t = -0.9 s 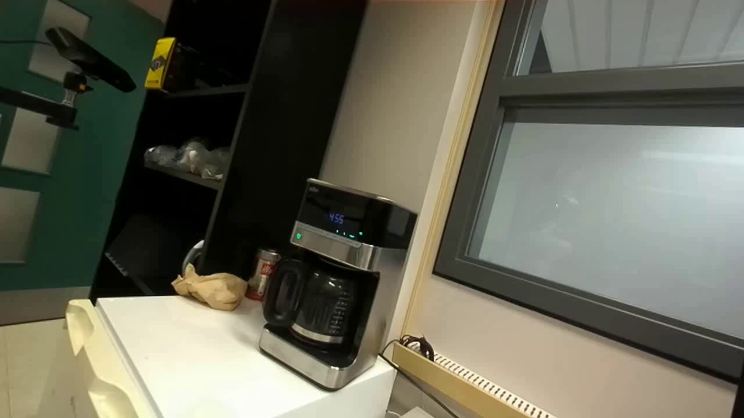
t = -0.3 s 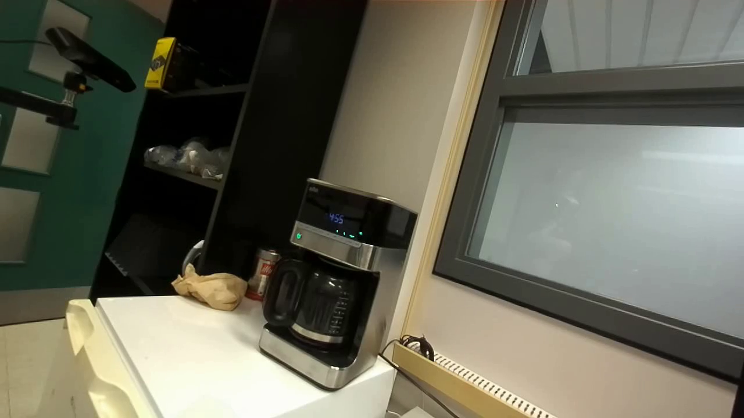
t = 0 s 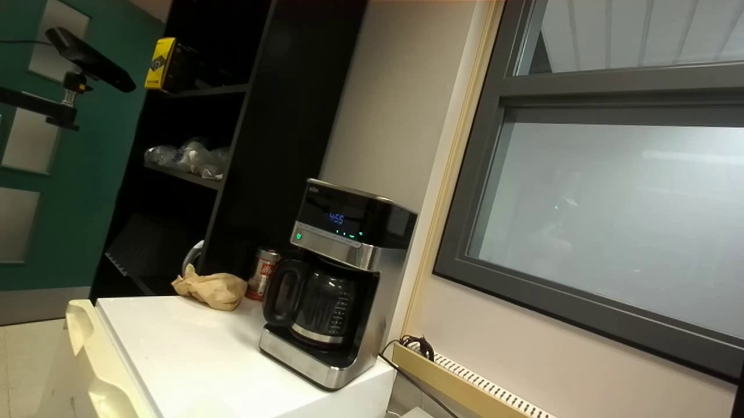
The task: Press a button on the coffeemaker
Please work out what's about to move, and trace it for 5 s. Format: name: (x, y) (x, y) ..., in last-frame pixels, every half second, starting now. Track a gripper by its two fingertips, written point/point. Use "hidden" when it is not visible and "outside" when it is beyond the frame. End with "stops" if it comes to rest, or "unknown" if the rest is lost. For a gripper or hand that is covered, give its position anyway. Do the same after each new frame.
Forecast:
gripper: outside outside (258, 96)/(194, 102) (324, 176)/(264, 177) (315, 221)/(298, 222) (331, 240)/(330, 240) (325, 245)/(324, 246) (327, 245)/(326, 245) (339, 246)/(338, 246) (346, 245)/(345, 246) (346, 245)/(346, 246)

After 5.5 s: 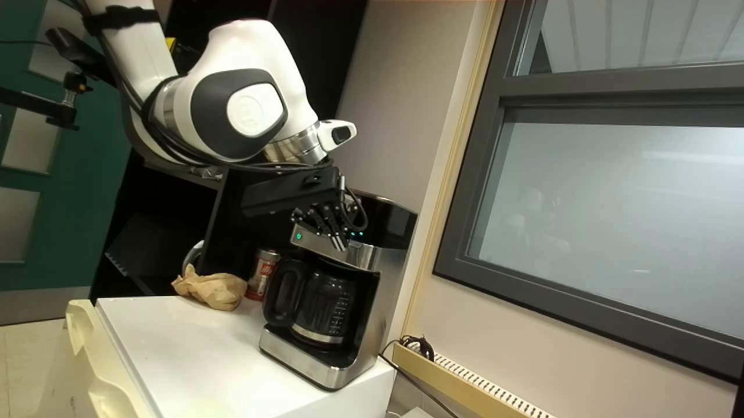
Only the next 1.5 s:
gripper: (343, 247)/(343, 247) (342, 247)/(342, 247) (337, 250)/(336, 250) (317, 234)/(316, 234)

